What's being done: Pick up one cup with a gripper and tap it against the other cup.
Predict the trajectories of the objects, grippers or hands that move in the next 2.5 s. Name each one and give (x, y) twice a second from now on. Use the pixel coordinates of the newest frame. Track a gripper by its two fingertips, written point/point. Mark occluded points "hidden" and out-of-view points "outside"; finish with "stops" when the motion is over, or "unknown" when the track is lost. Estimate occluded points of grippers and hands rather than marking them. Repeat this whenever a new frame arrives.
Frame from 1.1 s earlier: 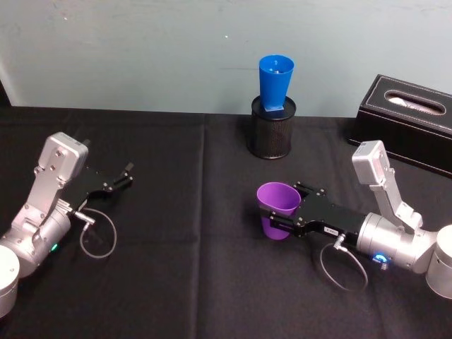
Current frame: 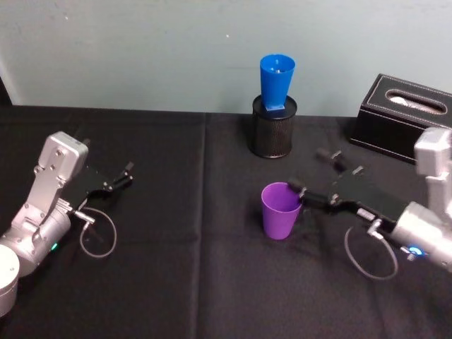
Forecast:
robot's right gripper: (289, 184)/(316, 155) (325, 168)/(362, 149) stops

